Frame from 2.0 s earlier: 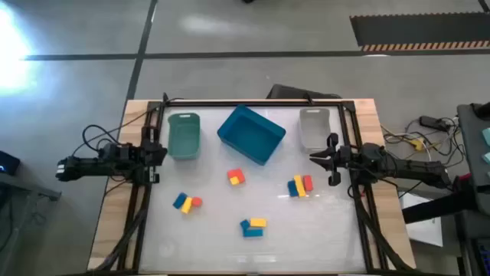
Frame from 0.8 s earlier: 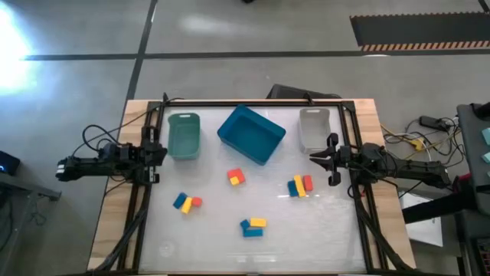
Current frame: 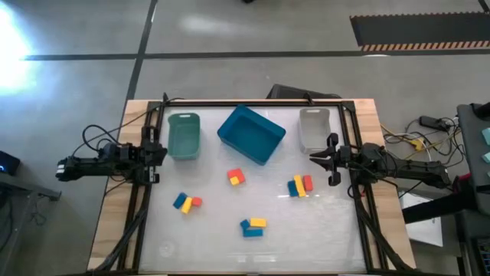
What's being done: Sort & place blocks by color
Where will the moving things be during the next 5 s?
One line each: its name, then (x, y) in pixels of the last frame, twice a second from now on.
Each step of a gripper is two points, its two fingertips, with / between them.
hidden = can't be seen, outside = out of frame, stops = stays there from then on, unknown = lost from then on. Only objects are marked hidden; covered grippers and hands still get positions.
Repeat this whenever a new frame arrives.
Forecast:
robot's left gripper: (171, 151)/(171, 151) (170, 151)/(170, 151) (170, 151)/(170, 151) (170, 151)/(170, 151) (167, 150)/(167, 150) (171, 145)/(171, 145) (182, 137)/(182, 137) stops
robot's right gripper: (308, 160)/(308, 158) (308, 160)/(308, 158) (307, 160)/(307, 158) (307, 159)/(307, 157) (310, 144)/(311, 143) (312, 141)/(312, 140) (307, 136)/(308, 135) (295, 140)/(296, 139) (293, 161)/(294, 159) (294, 183)/(296, 182) (291, 189)/(299, 185)

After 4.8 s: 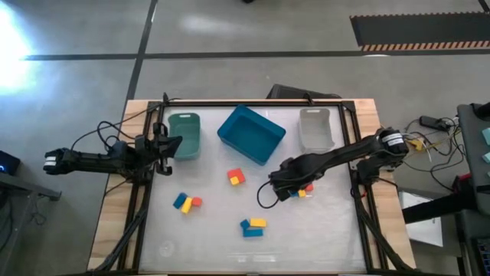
blue rectangular block: (292, 189) (292, 189) (292, 189) (291, 189) (291, 190) (290, 190) (288, 190) (276, 182) (263, 156) (262, 134) (260, 134)
robot's right gripper: (293, 188)/(297, 186) (288, 189)/(299, 183) (283, 186)/(293, 179) (280, 186)/(290, 180) (283, 187)/(292, 181) (282, 189)/(290, 183) (282, 188)/(287, 185) (266, 180)/(271, 176) (253, 148)/(257, 144) (254, 127)/(258, 123) (252, 133)/(257, 128)

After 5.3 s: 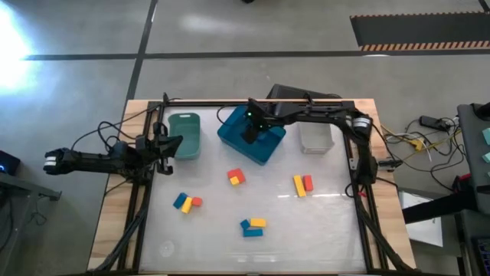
robot's left gripper: (185, 138)/(185, 138) (196, 141)/(196, 141) (219, 152)/(219, 152) (212, 193)/(212, 193) (198, 200)/(198, 201) (197, 195)/(194, 207) (201, 197)/(198, 210) (200, 200)/(198, 206) (207, 175)/(205, 181) (186, 125)/(188, 130) (186, 128)/(189, 133)
robot's right gripper: (249, 130)/(256, 123) (253, 156)/(257, 146) (263, 166)/(265, 155) (267, 166)/(269, 156) stops

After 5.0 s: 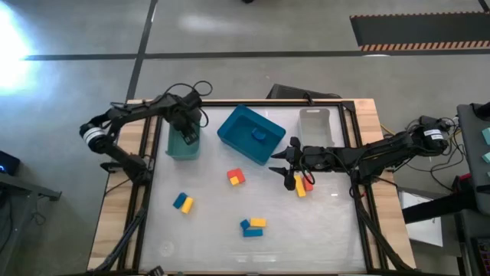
long yellow block: (299, 186) (299, 186) (299, 186) (299, 186) (299, 186) (299, 186) (299, 186) (300, 186) (302, 178) (307, 158) (312, 139)
robot's left gripper: (186, 128)/(189, 133) (185, 126)/(188, 131) (185, 124)/(189, 131) (188, 120)/(194, 128) (213, 128)/(217, 137) stops
robot's right gripper: (269, 167)/(270, 157) (269, 167)/(270, 157) (269, 167)/(270, 157) (269, 167)/(272, 158) (279, 172)/(283, 165) (292, 182)/(300, 177) (290, 186)/(298, 180) (294, 187)/(302, 181) (291, 187)/(295, 184) (287, 159)/(292, 156) (308, 121)/(313, 120)

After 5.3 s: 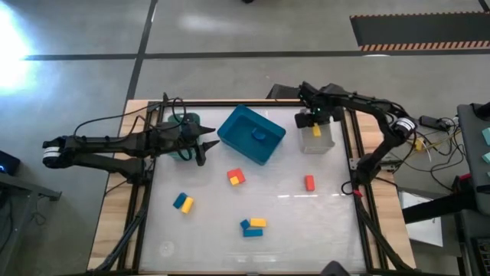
yellow cylinder: (187, 205) (187, 205) (187, 205) (187, 205) (187, 205) (187, 205) (187, 205) (188, 206) (192, 204) (213, 192) (236, 179)
robot's left gripper: (215, 129)/(219, 139) (215, 128)/(219, 138) (216, 130)/(220, 140) (223, 152)/(226, 161) (196, 185)/(203, 191) (185, 199)/(191, 206) (191, 201)/(198, 208) (193, 203)/(198, 209) (200, 200)/(203, 205) (222, 183)/(223, 189) (241, 174)/(241, 182)
robot's right gripper: (311, 126)/(316, 125) (309, 131)/(318, 129) (310, 130)/(319, 126) (307, 132)/(316, 126) (295, 143)/(303, 134) (291, 145)/(299, 137) (291, 145)/(300, 136) (291, 145)/(300, 137) (290, 149)/(298, 140) (271, 168)/(275, 157) (266, 180)/(266, 166)

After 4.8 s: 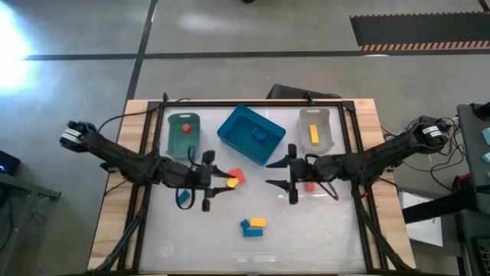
yellow cylinder: (231, 182) (246, 174) (260, 169) (266, 169) (267, 167) (274, 156) (299, 124) (306, 121) (309, 126) (309, 123) hidden
robot's left gripper: (236, 178)/(235, 186) (249, 166)/(249, 174) (265, 164)/(266, 172) (269, 164)/(270, 172) (269, 163)/(270, 173) (260, 159)/(261, 174) (255, 157)/(255, 172) (254, 160)/(254, 175) (253, 162)/(253, 177) (249, 165)/(251, 178) (229, 170)/(233, 180)
robot's right gripper: (266, 179)/(266, 166) (265, 179)/(265, 166) (265, 179)/(265, 166) (265, 177)/(266, 168) (266, 176)/(266, 169) (271, 164)/(273, 158) (307, 123)/(310, 119) (316, 123)/(317, 118) (314, 124)/(315, 117) (315, 119)/(318, 112) (305, 129)/(309, 125)

